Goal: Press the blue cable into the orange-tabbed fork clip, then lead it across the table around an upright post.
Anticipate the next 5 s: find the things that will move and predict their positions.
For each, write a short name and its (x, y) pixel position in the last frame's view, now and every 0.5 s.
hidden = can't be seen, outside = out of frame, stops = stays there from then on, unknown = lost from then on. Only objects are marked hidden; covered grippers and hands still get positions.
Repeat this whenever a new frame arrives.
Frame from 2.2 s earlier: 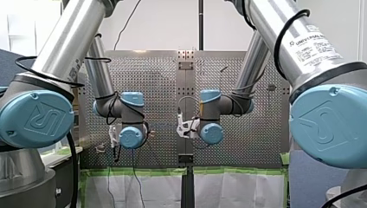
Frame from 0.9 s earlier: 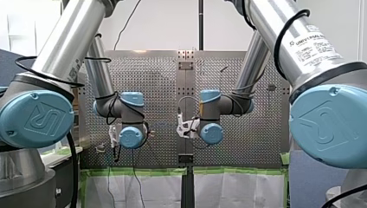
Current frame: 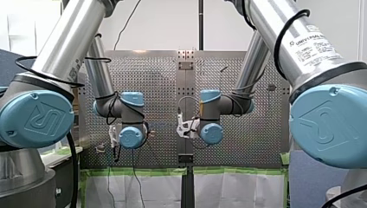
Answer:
robot's left gripper: (144, 127) (144, 127) (144, 127) (144, 127) (144, 127) (144, 128) (139, 137) (140, 135) (140, 122) (138, 119) (133, 129)
robot's right gripper: (197, 123) (197, 123) (197, 123) (197, 123) (197, 122) (197, 123) (197, 142) (199, 138) (198, 121) (195, 117) (195, 121)

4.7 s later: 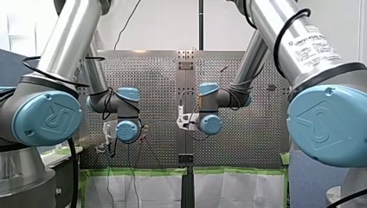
blue cable: (136, 169) (133, 172) (132, 174) stops
robot's left gripper: (137, 124) (131, 129) (132, 136) (136, 138) (133, 136) (131, 144) (131, 142) (131, 142) (131, 142) (131, 139) (129, 138)
robot's right gripper: (196, 118) (194, 124) (192, 127) (194, 132) (189, 141) (187, 144) (188, 143) (188, 143) (188, 142) (192, 141) (197, 141)

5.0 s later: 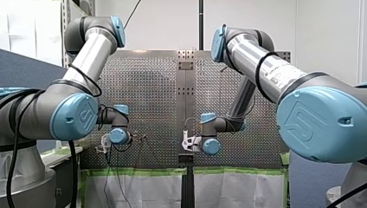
robot's left gripper: (129, 138) (130, 140) (126, 150) (128, 150) (133, 141) (135, 140) (136, 140) (138, 140) (148, 131) (157, 138) (156, 138)

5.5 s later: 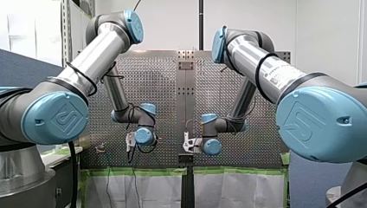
blue cable: (138, 174) (138, 174) (138, 174) (138, 174) (139, 172) (140, 165) (141, 157) (142, 150) (143, 143) (144, 138) (146, 134)
robot's left gripper: (154, 140) (153, 140) (152, 139) (152, 139) (153, 138) (158, 124) (162, 108) (164, 86) (164, 78) (165, 72) (172, 63)
robot's right gripper: (197, 143) (198, 143) (198, 143) (198, 143) (199, 140) (199, 132) (198, 115) (199, 96) (200, 74) (204, 54) (212, 50)

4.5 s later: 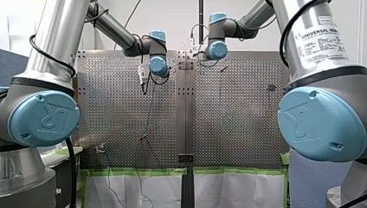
blue cable: (144, 138) (146, 134) (149, 133) (152, 132) (155, 131) (157, 131) (158, 133) stops
robot's left gripper: (165, 72) (172, 63) (180, 60) (188, 56) (199, 60) (204, 64) (207, 75) (208, 80) (207, 81) (207, 81) (204, 82)
robot's right gripper: (204, 54) (212, 50) (221, 49) (237, 48) (247, 49) (250, 52) (251, 60) (250, 74) (247, 82) (245, 89) (245, 93)

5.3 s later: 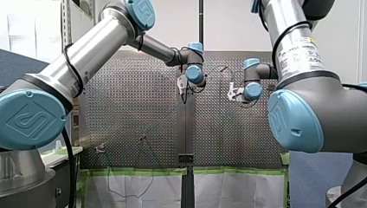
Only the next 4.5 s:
blue cable: (161, 134) (164, 132) (177, 139) (182, 138) (184, 136) (184, 134) stops
robot's left gripper: (202, 82) (201, 82) (198, 84) (197, 85) (197, 86) (193, 88) (192, 83) (197, 80) (206, 86) (204, 83)
robot's right gripper: (246, 98) (249, 111) (250, 114) (253, 125) (256, 134) (259, 138) (260, 143) stops

